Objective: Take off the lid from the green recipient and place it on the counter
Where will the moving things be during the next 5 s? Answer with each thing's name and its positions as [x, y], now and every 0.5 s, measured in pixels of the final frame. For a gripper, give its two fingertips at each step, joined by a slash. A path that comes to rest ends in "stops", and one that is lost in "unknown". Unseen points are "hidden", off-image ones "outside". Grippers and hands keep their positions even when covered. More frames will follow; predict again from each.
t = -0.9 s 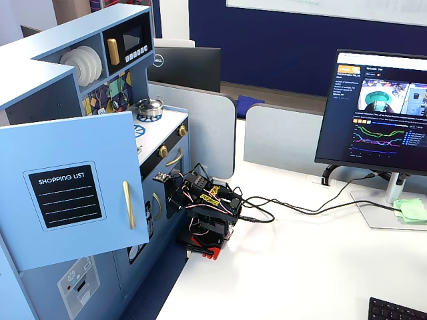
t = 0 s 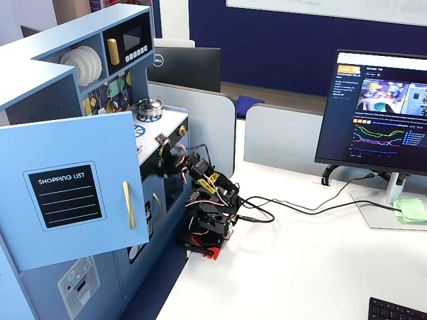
green plastic pot: hidden hidden hidden hidden hidden hidden [138, 108] [141, 128] [142, 129] stops
gripper: [157, 176]/[161, 173] [129, 149]/[129, 135] [121, 144]/[121, 131] [123, 140]/[124, 130] [126, 136]/[127, 128] [128, 131]/[130, 127] [143, 114]/[147, 111] [145, 132]/[149, 130] [152, 157]/[156, 154] [159, 182]/[163, 178] [165, 207]/[170, 202]

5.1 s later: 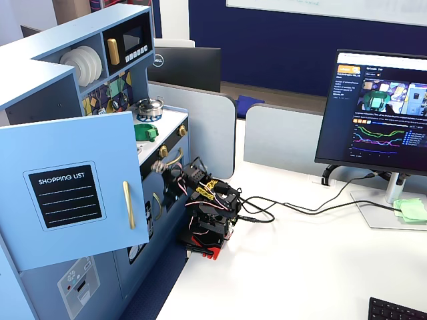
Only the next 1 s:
gripper: [165, 212]/[169, 208] [167, 223]/[169, 221] [167, 222]/[169, 221]

